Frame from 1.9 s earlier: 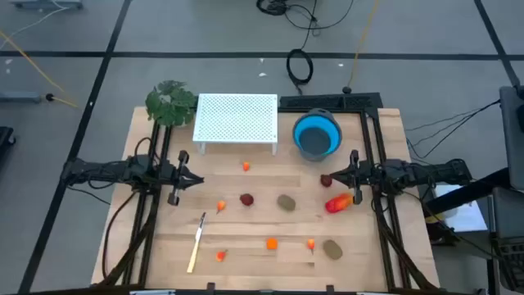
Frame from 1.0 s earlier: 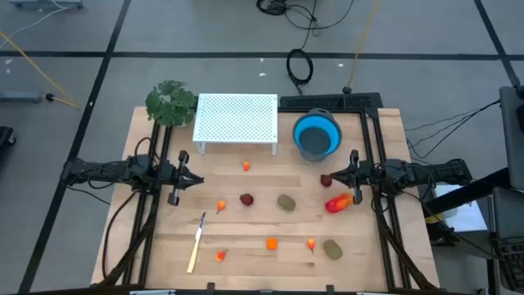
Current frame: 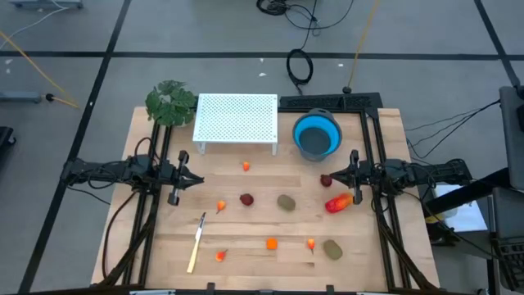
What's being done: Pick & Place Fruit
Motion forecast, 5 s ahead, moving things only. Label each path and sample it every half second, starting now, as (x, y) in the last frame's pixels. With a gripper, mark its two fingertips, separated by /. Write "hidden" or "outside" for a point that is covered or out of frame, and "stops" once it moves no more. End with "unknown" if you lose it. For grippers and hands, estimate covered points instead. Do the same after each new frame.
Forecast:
robot's right gripper: (329, 177)/(329, 177) (329, 177)/(329, 177) (329, 177)/(329, 176) (331, 173)/(330, 173) (332, 171)/(331, 171) (337, 148)/(337, 148) (338, 131)/(338, 131) (332, 137)/(332, 137) (334, 137)/(334, 137) (335, 134)/(335, 134) (336, 131)/(342, 130)

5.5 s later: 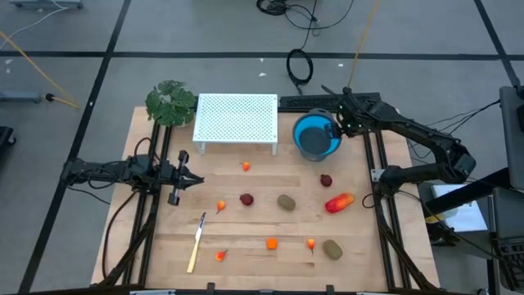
blue and gray colander: (317, 135) (317, 135) (317, 135) (317, 135) (316, 133) (316, 119) (304, 110) (280, 109) (272, 105) stops
robot's left gripper: (204, 181)/(204, 182) (204, 181)/(204, 182) (204, 181)/(204, 182) (204, 180)/(203, 181) (203, 180)/(203, 181) (202, 178)/(201, 179) (200, 162)/(200, 163) (202, 144)/(203, 145) (217, 130)/(218, 131) (229, 118)/(230, 119) (231, 109)/(239, 115)
robot's right gripper: (333, 135)/(344, 133) (334, 135)/(345, 133) (333, 139)/(343, 139) (334, 140)/(336, 140) (334, 135)/(334, 135) (336, 119)/(336, 119) (325, 107)/(325, 107) (297, 105)/(297, 105) (295, 95)/(295, 95) stops

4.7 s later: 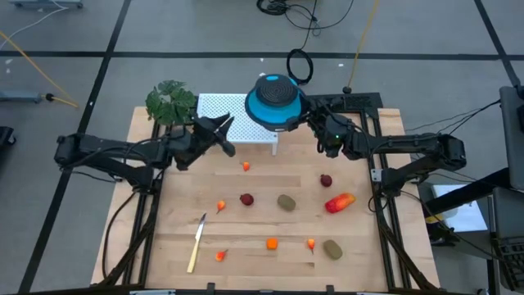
blue and gray colander: (276, 102) (271, 104) (267, 106) (264, 108) (264, 109) (261, 112) (254, 114) (247, 116) (237, 108) (227, 100) (221, 99)
robot's left gripper: (231, 114)/(235, 116) (232, 108)/(241, 116) (234, 107)/(245, 114) (237, 109)/(241, 111) (241, 111)/(241, 111) (239, 113)/(240, 113) (229, 112)/(229, 112) (223, 110)/(224, 111) (216, 106)/(216, 106) (203, 101)/(203, 101) (201, 104)/(201, 104)
robot's right gripper: (300, 94)/(300, 94) (295, 96)/(295, 96) (288, 99)/(289, 99) (288, 100)/(288, 100) (286, 102)/(287, 102) (283, 105)/(291, 99) (290, 105)/(299, 98) (303, 120)/(303, 119) (306, 145)/(306, 145) (306, 157)/(306, 157) (307, 160)/(307, 160)

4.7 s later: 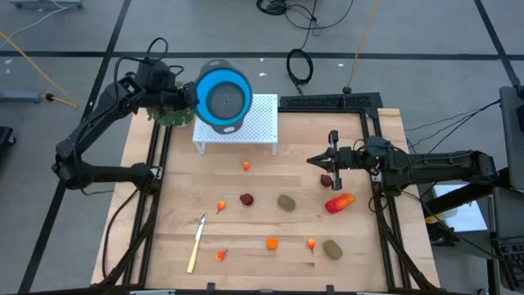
blue and gray colander: (223, 97) (220, 101) (218, 106) stops
robot's left gripper: (198, 102)/(198, 102) (201, 106)/(201, 106) (192, 110)/(192, 110) (193, 109)/(193, 109) (196, 108)/(196, 108) (195, 109)/(195, 109) (196, 110)/(196, 110) (191, 110)/(198, 108) (186, 106)/(196, 103) (183, 111)/(189, 111) (193, 122)/(193, 122)

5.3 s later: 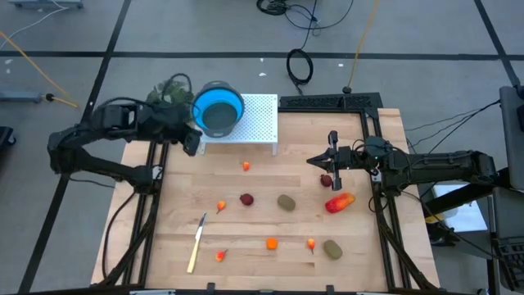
robot's left gripper: (203, 134)/(203, 134) (229, 155)/(229, 155) (225, 164)/(225, 164) (211, 166)/(211, 166) (203, 167)/(203, 167) stops
robot's right gripper: (306, 160)/(306, 160) (307, 172)/(307, 172) (309, 176)/(309, 176) (312, 180)/(312, 180) (326, 194)/(326, 194) (343, 205)/(343, 205) (344, 206)/(343, 205) (346, 207)/(341, 195) stops

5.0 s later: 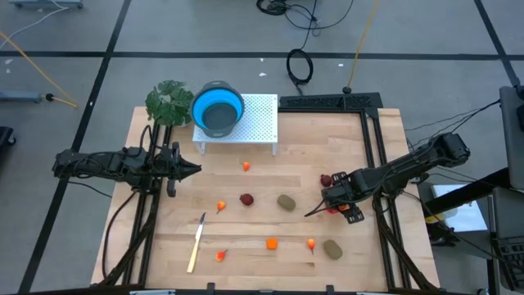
red-orange mango: (339, 202) (338, 203) (337, 203) (318, 200) (299, 196) (287, 187) (287, 186) (287, 183) (286, 181) (285, 179) (282, 178)
robot's right gripper: (346, 210)/(340, 194) (346, 210)/(340, 194) (343, 208)/(340, 196) (332, 213)/(331, 201) (296, 199)/(297, 191) (289, 188)/(288, 184) (289, 188)/(290, 189) (288, 186)/(287, 180) (289, 189)/(286, 176) (287, 186)/(285, 173) (282, 186)/(282, 173)

